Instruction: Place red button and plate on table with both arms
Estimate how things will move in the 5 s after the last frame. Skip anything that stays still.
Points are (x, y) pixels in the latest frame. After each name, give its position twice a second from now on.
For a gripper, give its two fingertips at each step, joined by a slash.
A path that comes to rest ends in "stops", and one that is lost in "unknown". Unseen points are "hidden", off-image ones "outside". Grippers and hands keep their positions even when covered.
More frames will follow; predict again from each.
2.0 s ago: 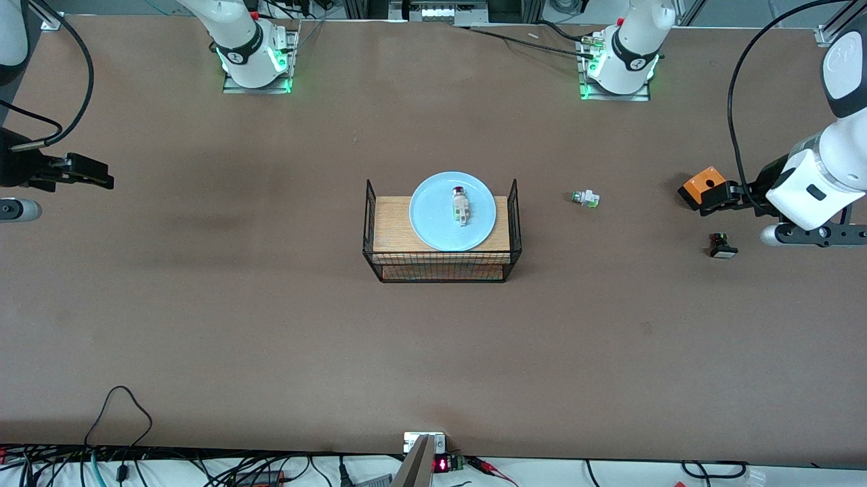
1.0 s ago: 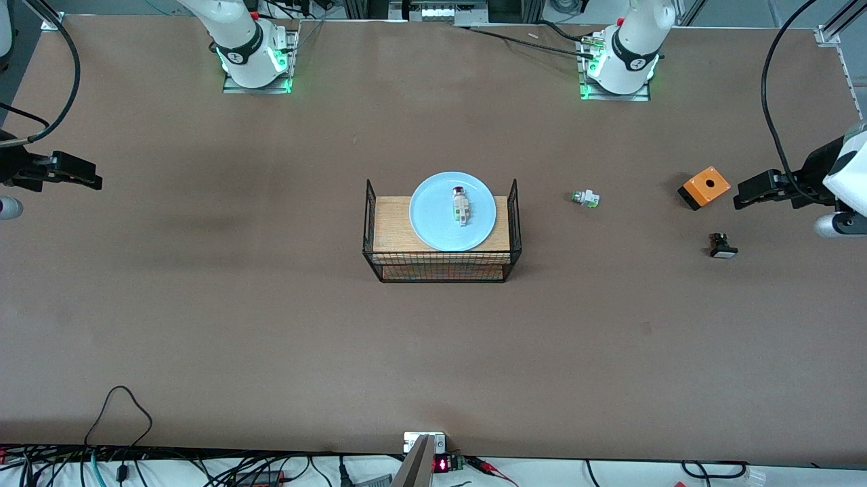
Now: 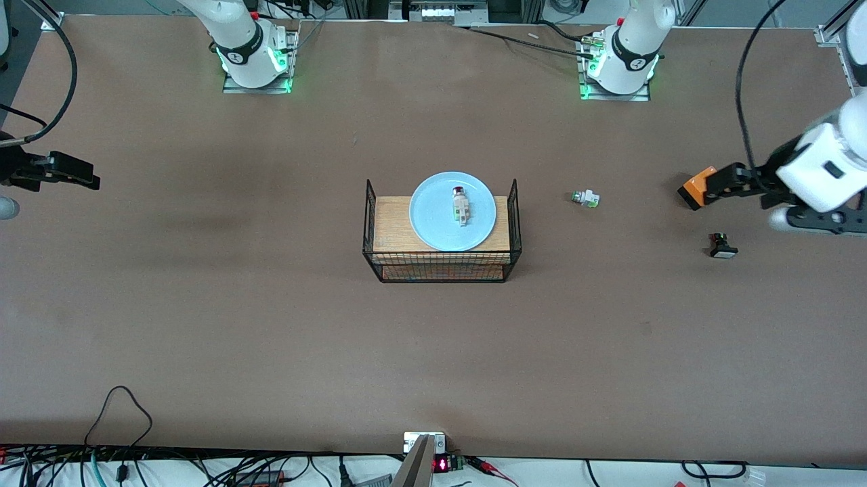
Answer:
robot's left gripper: (705, 199)/(758, 204) (606, 182)/(654, 199) (487, 163)/(524, 191) (455, 169)/(495, 188) (439, 176)/(478, 191) (444, 198)/(482, 213) (442, 205)/(481, 214) (446, 206)/(478, 213) (451, 205)/(465, 208) (475, 187)/(492, 190) (531, 192)/(550, 193)
robot's right gripper: (40, 186)/(95, 184) (40, 186)/(95, 184) (39, 186)/(94, 185) (27, 195)/(83, 196) (31, 206)/(85, 207) (42, 208)/(93, 212) (63, 206)/(109, 217) (91, 204)/(136, 219) (103, 203)/(147, 220) (143, 197)/(186, 218) (183, 186)/(219, 217)

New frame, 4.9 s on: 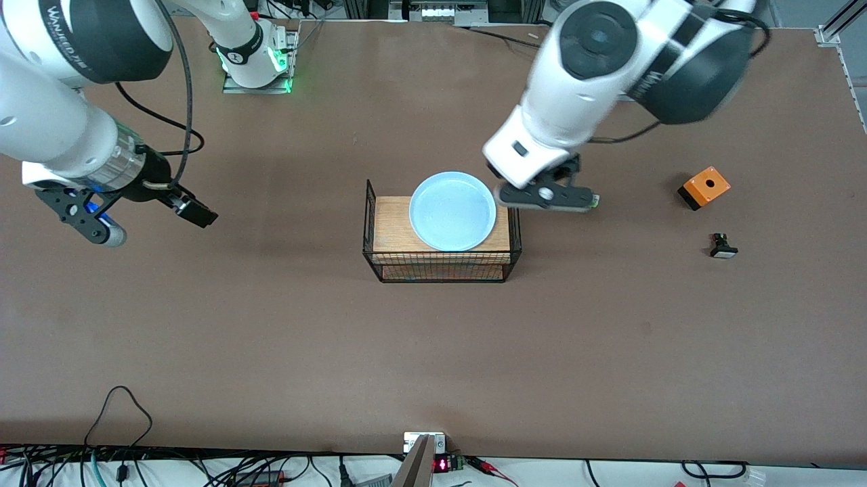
red button with white body: hidden hidden hidden (707, 241) (692, 237) (660, 233) (654, 230) (649, 231) stops
light blue plate: (452, 211) (452, 211) (452, 211) (452, 211) (452, 211) (452, 211) (453, 212) (454, 217) (455, 220) (452, 212) (444, 195)
robot's left gripper: (515, 183)/(533, 184) (652, 229)/(671, 229) (698, 235)/(716, 235) (694, 241)/(711, 241) (678, 241)/(693, 241) (653, 234)/(666, 234) (644, 230)/(657, 230) (636, 230)/(652, 230) (645, 234)/(681, 235) (707, 215)/(756, 216) (722, 200)/(776, 201)
robot's right gripper: (175, 187)/(212, 218) (243, 186)/(282, 214) (287, 194)/(318, 227) (346, 182)/(376, 214) (378, 183)/(410, 211) (389, 189)/(419, 215) (395, 199)/(421, 221) (406, 208)/(415, 216) (418, 203)/(419, 203) (415, 191)/(416, 192) (407, 175)/(407, 176)

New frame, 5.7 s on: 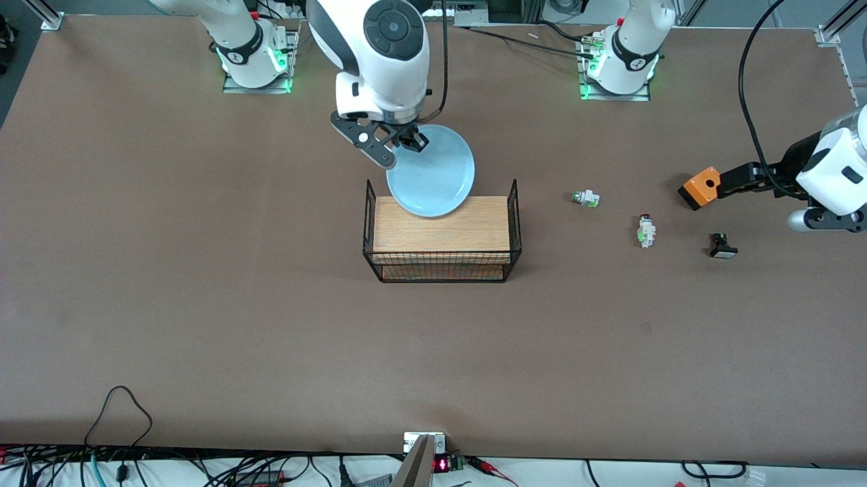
light blue plate: (431, 170) (423, 129) (381, 105) (306, 128) (225, 170) (202, 217) (200, 264) (216, 283) (222, 295) stops
robot's left gripper: (720, 193)/(772, 192) (724, 191)/(778, 191) (740, 201)/(795, 202) (733, 202)/(787, 204) (730, 200)/(784, 202) (726, 194)/(779, 195) (723, 192)/(776, 194) stops
robot's right gripper: (397, 139)/(398, 140) (392, 97)/(393, 98) (344, 62)/(345, 63) (252, 108)/(254, 109) (162, 160)/(163, 160) (149, 223)/(150, 223) (152, 268)/(153, 268) (172, 290)/(172, 289) (180, 301)/(181, 300) (176, 301)/(186, 300) (156, 307)/(183, 300)

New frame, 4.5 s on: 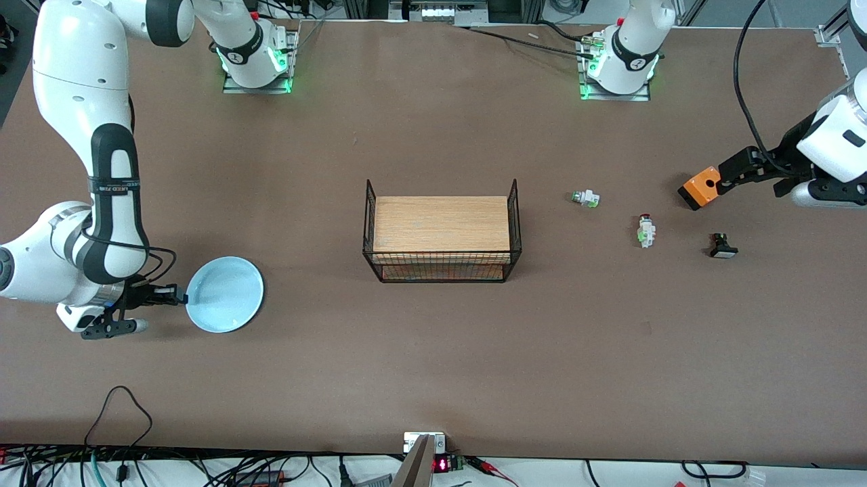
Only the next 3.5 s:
robot's right gripper: (177, 301)/(185, 300) (158, 307)/(184, 300) (138, 293)/(172, 284) (133, 291)/(167, 279) (92, 281)/(136, 266) (66, 238)/(121, 228) (39, 197)/(95, 189) (45, 153)/(98, 146)

